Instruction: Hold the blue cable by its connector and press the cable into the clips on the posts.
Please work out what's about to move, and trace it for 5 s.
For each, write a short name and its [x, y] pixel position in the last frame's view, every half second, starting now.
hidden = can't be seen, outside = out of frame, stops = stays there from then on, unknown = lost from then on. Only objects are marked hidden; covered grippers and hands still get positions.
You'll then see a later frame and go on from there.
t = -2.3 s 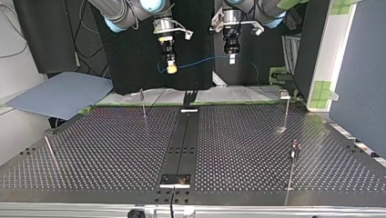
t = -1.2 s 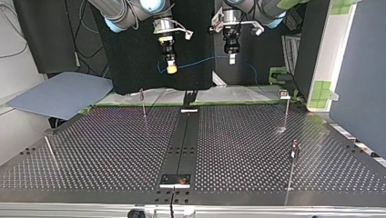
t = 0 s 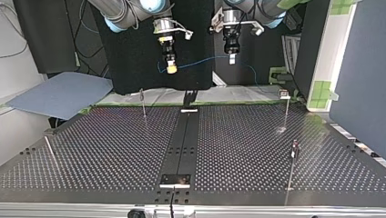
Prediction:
blue cable: [213, 58] [215, 54] [216, 50] [216, 50] [216, 51] [218, 60] [220, 69] [223, 79] [229, 89] [238, 97] [251, 108]
robot's left gripper: [232, 63] [233, 58] [233, 58] [233, 58] [236, 55] [245, 57] [248, 67] [256, 76] [272, 92] [294, 109] [304, 118]
robot's right gripper: [173, 69] [179, 61] [180, 59] [180, 59] [178, 60] [176, 66] [182, 81] [181, 94] [182, 105] [189, 108] [197, 115]

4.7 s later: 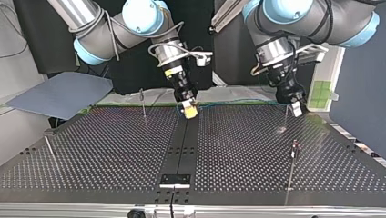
blue cable: [242, 101] [257, 113] [265, 123] [265, 123] [264, 127] [261, 134] [259, 140] [257, 142] [256, 145] stops
robot's left gripper: [298, 114] [309, 126] [331, 144] [332, 147] [322, 149] [319, 156] [326, 168] [326, 171] [323, 175] [324, 177] [319, 172]
robot's right gripper: [193, 111] [198, 118] [199, 122] [201, 124] [196, 128] [191, 132] [184, 137] [182, 146] [189, 150] [188, 165] [190, 169]

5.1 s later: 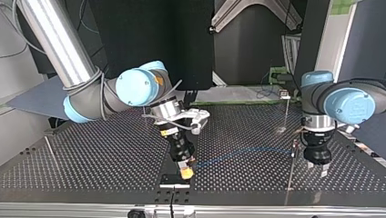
robot's left gripper: [319, 171] [316, 161] [305, 146] [300, 130] [291, 128] [295, 131] [297, 132] [301, 130] [307, 133] [310, 137] [305, 135]
robot's right gripper: [190, 168] [191, 168] [192, 167] [193, 166] [194, 165] [195, 164] stops

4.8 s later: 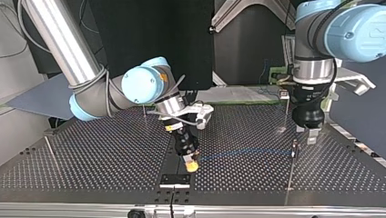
blue cable: [256, 149] [256, 149] [256, 149] [256, 149] [256, 149] [256, 148] [256, 148] [257, 147] [259, 143] [262, 139] [263, 133]
robot's left gripper: [307, 136] [305, 134] [292, 135] [276, 142] [278, 152] [280, 160] [277, 161] [276, 162] [271, 163] [260, 149] [239, 129]
robot's right gripper: [195, 162] [195, 162] [195, 161] [195, 162] [196, 161] [196, 161] [196, 160] [195, 160] [195, 160] [190, 147] [183, 138]

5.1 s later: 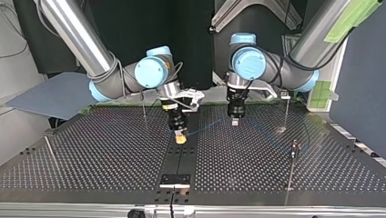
blue cable: [263, 132] [257, 125] [253, 117] [251, 116] [249, 113] [246, 110] [243, 108] [241, 108] [239, 108] stops
robot's left gripper: [235, 124] [216, 104] [208, 94] [210, 95] [207, 90] [200, 84] [192, 75] [182, 75] [175, 76] [169, 74] [162, 78]
robot's right gripper: [183, 136] [178, 126] [171, 111] [167, 95] [156, 87] [149, 72] [140, 62] [131, 66] [118, 79] [121, 83] [117, 84]

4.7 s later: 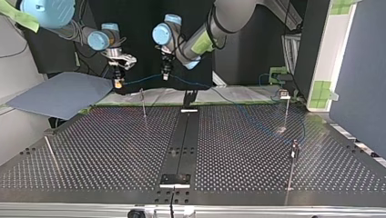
blue cable: [238, 107] [237, 108] [237, 109] [235, 111] [234, 114] [234, 115] [233, 115] [233, 116] [232, 120] stops
robot's left gripper: [166, 79] [163, 77] [157, 85] [153, 91] [155, 92] [153, 93] [156, 91] [156, 98] [156, 103] [163, 99] [160, 103]
robot's right gripper: [121, 84] [118, 85] [116, 87] [112, 89] [109, 92] [105, 92] [105, 93] [105, 93] [107, 94] [103, 98] [101, 101]

